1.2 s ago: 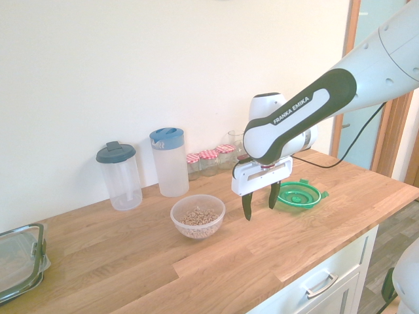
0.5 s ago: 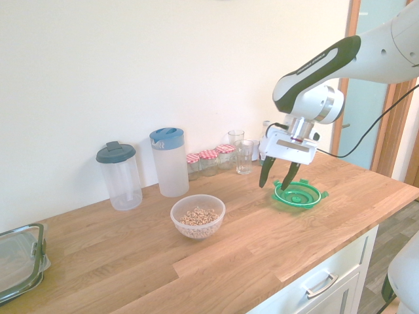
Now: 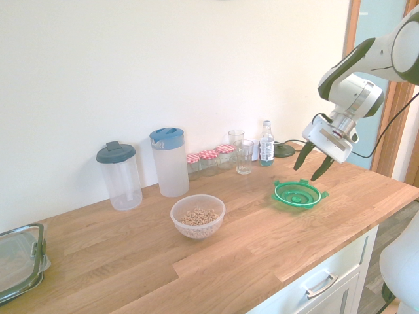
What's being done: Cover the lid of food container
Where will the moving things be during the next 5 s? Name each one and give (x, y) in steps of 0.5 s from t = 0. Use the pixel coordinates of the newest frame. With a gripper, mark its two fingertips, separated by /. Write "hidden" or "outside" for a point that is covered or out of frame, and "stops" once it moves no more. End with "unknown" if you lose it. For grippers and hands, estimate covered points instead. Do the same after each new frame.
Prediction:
green plastic lid: (297, 195) (297, 195) (297, 195) (297, 195) (296, 194) (297, 191) (298, 188) (299, 174) (296, 145) (280, 139) (259, 141)
robot gripper: (295, 169)/(312, 181) (307, 173)/(321, 185) (305, 180)/(317, 192) (301, 185)/(313, 195) (302, 189)/(312, 194) (304, 187)/(311, 190) (305, 185)/(310, 186) (306, 170)/(309, 169) (302, 136)/(305, 134) (283, 127)/(286, 124) (258, 129)/(261, 126)

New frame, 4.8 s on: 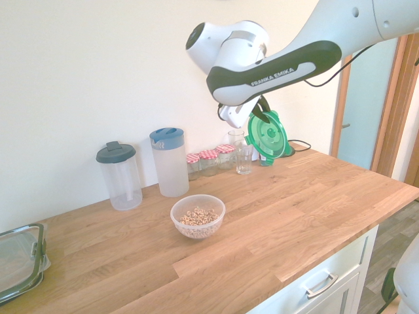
green plastic lid: (267, 135) (247, 150) (227, 165) (213, 178) (210, 184) (204, 191) (200, 196) (197, 201) (195, 205) (192, 210) (191, 213)
robot gripper: (268, 122)/(272, 120) (243, 139)/(245, 136) (217, 155)/(219, 152) (199, 169)/(201, 166) (196, 178)/(197, 175) (190, 186)/(192, 183) (185, 192)/(187, 188) (182, 196)/(183, 192) (179, 203)/(179, 196) (177, 222)/(180, 199) (165, 246)/(180, 210)

